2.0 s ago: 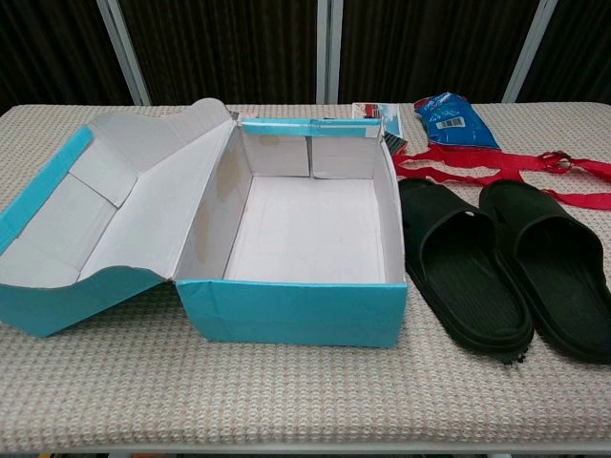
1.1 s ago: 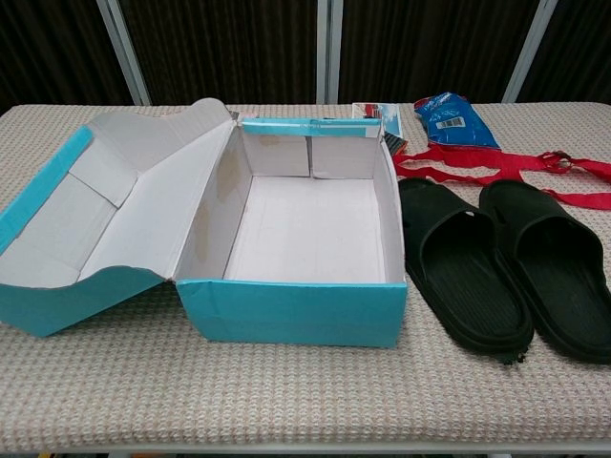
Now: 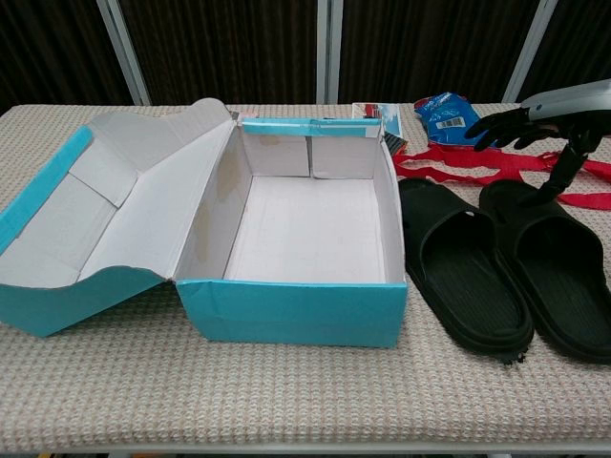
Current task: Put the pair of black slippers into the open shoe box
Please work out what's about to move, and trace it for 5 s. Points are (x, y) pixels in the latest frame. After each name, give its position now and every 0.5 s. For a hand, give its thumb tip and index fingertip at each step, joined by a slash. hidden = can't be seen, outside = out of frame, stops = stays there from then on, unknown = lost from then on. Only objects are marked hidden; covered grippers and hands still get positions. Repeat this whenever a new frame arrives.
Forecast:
black slipper: (464, 266) (464, 266) (464, 266) (464, 266) (468, 268) (479, 233) (504, 135) (437, 81) (330, 93) (270, 132) (237, 160)
five-fingered robot hand: (520, 203)/(466, 135) (485, 219)/(432, 160) (458, 226)/(409, 169) (451, 227)/(398, 172) (458, 225)/(414, 185) (481, 187)/(439, 147) (526, 84)/(487, 42) (470, 34)/(438, 0) (364, 57)/(344, 16) (305, 100)/(288, 54) (272, 127)/(254, 85)

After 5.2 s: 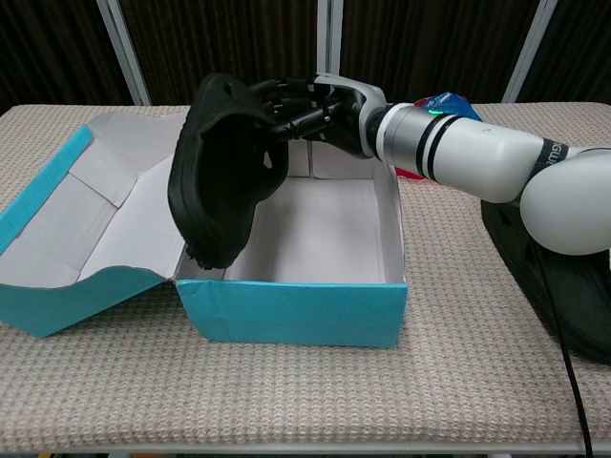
black slipper: (224, 168) (222, 176) (221, 183) (227, 189) (235, 190) (248, 199) (251, 205) (250, 208) stops
five-fingered robot hand: (260, 135)/(242, 94) (254, 142)/(237, 100) (256, 164)/(241, 124) (259, 175)/(245, 129) (267, 171)/(248, 122) (278, 184)/(258, 132) (278, 187)/(259, 125) (282, 184)/(263, 107) (324, 141)/(293, 71) (437, 120)/(380, 59) (605, 206)/(527, 122)

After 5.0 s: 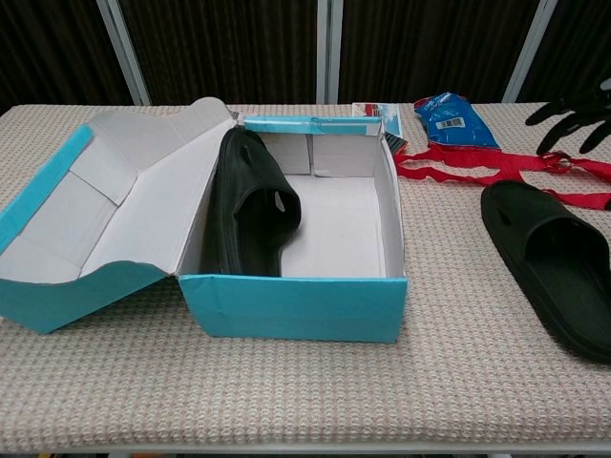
black slipper: (559, 270) (559, 270) (559, 270) (561, 277) (559, 274) (567, 234) (529, 139) (398, 91) (337, 141) (329, 168) (330, 187)
five-fingered robot hand: (605, 206)/(527, 122) (579, 231)/(509, 157) (557, 235)/(492, 166) (554, 239)/(494, 189) (552, 226)/(507, 193) (574, 185)/(532, 154) (557, 84)/(518, 50) (429, 30)/(400, 0) (361, 82)/(335, 52) (349, 115)/(323, 84) (347, 141)/(323, 109)

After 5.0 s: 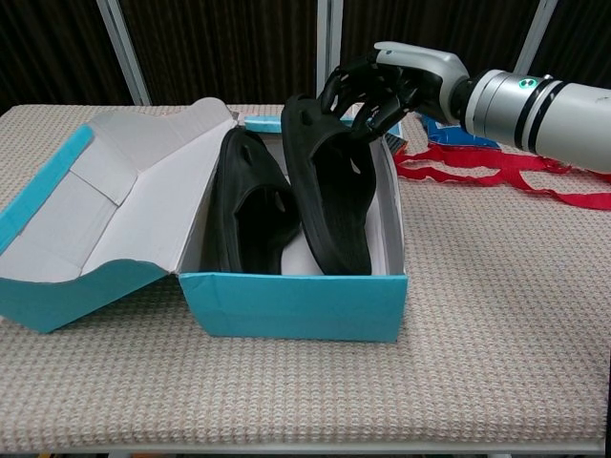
black slipper: (330, 187) (339, 206) (343, 210) (343, 213) (342, 215) (345, 220) stops
five-fingered robot hand: (347, 141)/(323, 109) (354, 164)/(330, 134) (357, 176)/(331, 121) (365, 157)/(324, 58) (342, 158)/(293, 63) (317, 160)/(274, 67) (288, 160)/(255, 69) (245, 167)/(220, 87) (267, 165)/(237, 85) (340, 115)/(291, 35) outside

